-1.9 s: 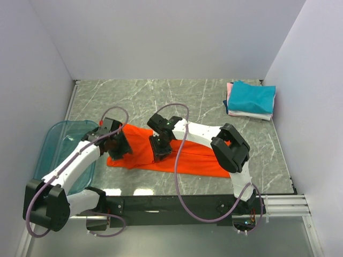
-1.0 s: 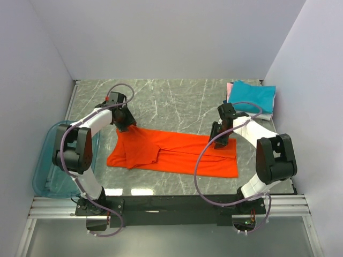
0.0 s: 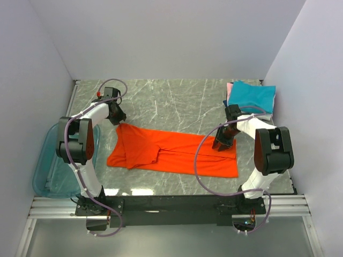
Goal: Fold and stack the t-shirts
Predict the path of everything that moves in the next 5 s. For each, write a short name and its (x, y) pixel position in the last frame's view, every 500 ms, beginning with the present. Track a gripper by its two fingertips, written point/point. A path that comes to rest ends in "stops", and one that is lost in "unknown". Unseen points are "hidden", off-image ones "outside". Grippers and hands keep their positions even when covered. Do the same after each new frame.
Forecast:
orange t-shirt: (171, 152) (171, 152) (171, 152) (171, 152) (171, 151) (171, 151) (171, 150) (172, 147) (171, 143) (168, 142) (167, 142)
robot's left gripper: (120, 123)/(124, 120) (123, 125)/(123, 125) (119, 127)/(119, 127) (117, 128)/(117, 128) (114, 118)/(118, 116) (124, 122)/(132, 117) (132, 142)/(141, 137) (135, 131)/(143, 127) (139, 114)/(147, 111) (141, 108)/(151, 105) (139, 109)/(149, 105)
robot's right gripper: (213, 147)/(218, 150) (213, 147)/(219, 150) (214, 147)/(219, 150) (214, 147)/(219, 150) (214, 147)/(219, 150) (214, 147)/(219, 150) (214, 146)/(220, 149) (213, 148)/(218, 151) (202, 158)/(207, 160) (196, 161)/(201, 162) (199, 167)/(204, 168)

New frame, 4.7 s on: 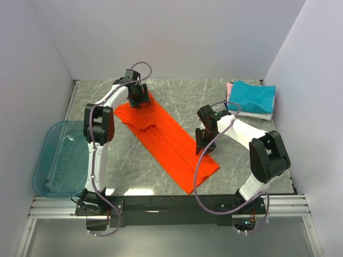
orange t-shirt: (167, 142) (167, 142) (167, 141) (169, 137) (170, 133) stops
robot's left gripper: (141, 107)/(151, 104) (138, 119)/(148, 114) (139, 123)/(149, 118) (147, 114)/(157, 110) (157, 106)/(166, 104) (157, 107)/(167, 105) (150, 119)/(162, 117) (144, 164)/(156, 162) (146, 173)/(158, 170) (148, 177)/(156, 175) (149, 181)/(155, 179)
robot's right gripper: (197, 154)/(202, 155) (198, 173)/(203, 173) (195, 176)/(199, 176) (181, 180)/(186, 181) (171, 178)/(175, 178) (174, 169)/(181, 169) (195, 176)/(202, 176) (192, 175)/(198, 174) (190, 178)/(197, 177) (193, 181)/(194, 181) (193, 181)/(194, 181)

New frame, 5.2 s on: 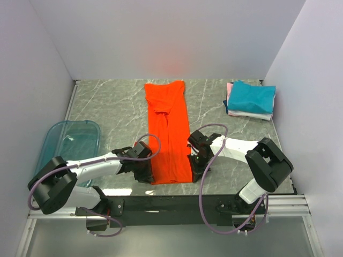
orange t-shirt: (169, 132) (169, 132) (169, 132) (170, 133) (171, 133) (170, 127) (170, 123) (170, 121) (170, 119) stops
robot's left gripper: (151, 182)/(154, 181) (154, 182)/(154, 182) (152, 180)/(152, 180) (152, 180)/(152, 180) (155, 173)/(155, 173) (153, 156)/(153, 156) (152, 136)/(152, 136) (153, 121)/(153, 121) (152, 119)/(152, 119) (142, 118)/(152, 113) (145, 134)/(155, 131)
robot's right gripper: (193, 181)/(194, 181) (194, 181)/(194, 181) (195, 177)/(195, 177) (197, 179)/(197, 179) (200, 179)/(200, 179) (196, 157)/(196, 157) (190, 138)/(190, 138) (189, 120)/(189, 120) (187, 116)/(187, 116) (183, 112)/(190, 113) (190, 134)/(196, 135)

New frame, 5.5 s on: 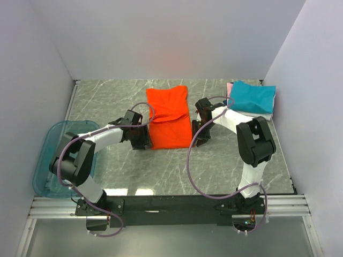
orange t-shirt: (169, 118) (169, 118) (169, 118) (174, 131) (177, 146) (177, 150) (177, 151) (177, 150) (176, 144) stops
robot's left gripper: (145, 148)/(153, 146) (148, 150)/(153, 148) (153, 148)/(153, 148) (151, 158)/(151, 158) (155, 179)/(155, 179) (151, 175)/(160, 174) (156, 174)/(165, 175) (153, 181)/(162, 183) (153, 182)/(162, 183) (153, 181)/(162, 182) (148, 170)/(157, 171)
robot's right gripper: (192, 145)/(196, 146) (191, 145)/(194, 145) (192, 148)/(192, 148) (195, 163)/(195, 163) (201, 181)/(201, 181) (196, 168)/(201, 168) (177, 164)/(181, 164) (171, 158)/(175, 158) (170, 142)/(173, 142) (172, 128)/(176, 129) (189, 137)/(194, 137)

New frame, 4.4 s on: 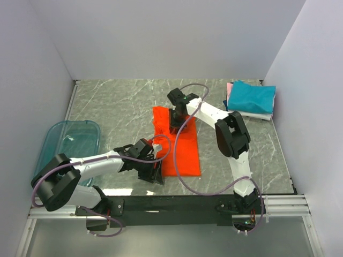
robot's left gripper: (153, 181)/(162, 183) (149, 174)/(159, 175) (149, 167)/(158, 167) (149, 170)/(157, 171) (151, 173)/(157, 173) (153, 175)/(156, 175) (156, 175)/(156, 175) (154, 175)/(154, 175) (153, 175)/(153, 175) (150, 175)/(150, 175) (150, 160)/(150, 160)
robot's right gripper: (171, 132)/(175, 133) (186, 131)/(190, 132) (197, 166)/(201, 167) (196, 173)/(200, 174) (197, 175)/(198, 175) (197, 176)/(198, 176) (198, 176)/(198, 176) (200, 176)/(200, 176) (201, 175)/(201, 175) (204, 174)/(204, 174) (204, 159)/(204, 159)

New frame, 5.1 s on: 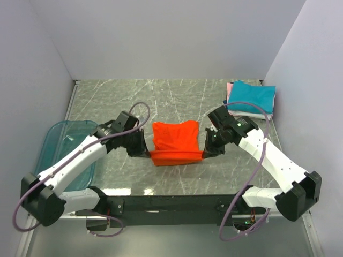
orange t-shirt: (176, 144) (177, 142) (177, 140) (177, 138) stops
robot's left gripper: (150, 156)/(150, 156) (152, 140)/(152, 140) (153, 132)/(153, 132) (153, 127)/(153, 127) (153, 126)/(153, 125) (147, 123)/(154, 119) (151, 134)/(159, 130) (152, 138)/(160, 134) (156, 138)/(159, 136) stops
robot's right gripper: (203, 156)/(203, 156) (203, 138)/(203, 138) (201, 128)/(201, 128) (198, 122)/(198, 122) (197, 121)/(197, 121) (191, 110)/(200, 112) (194, 123)/(203, 126) (195, 129)/(203, 133) (194, 130)/(202, 134) (192, 130)/(199, 134) (184, 132)/(190, 136)

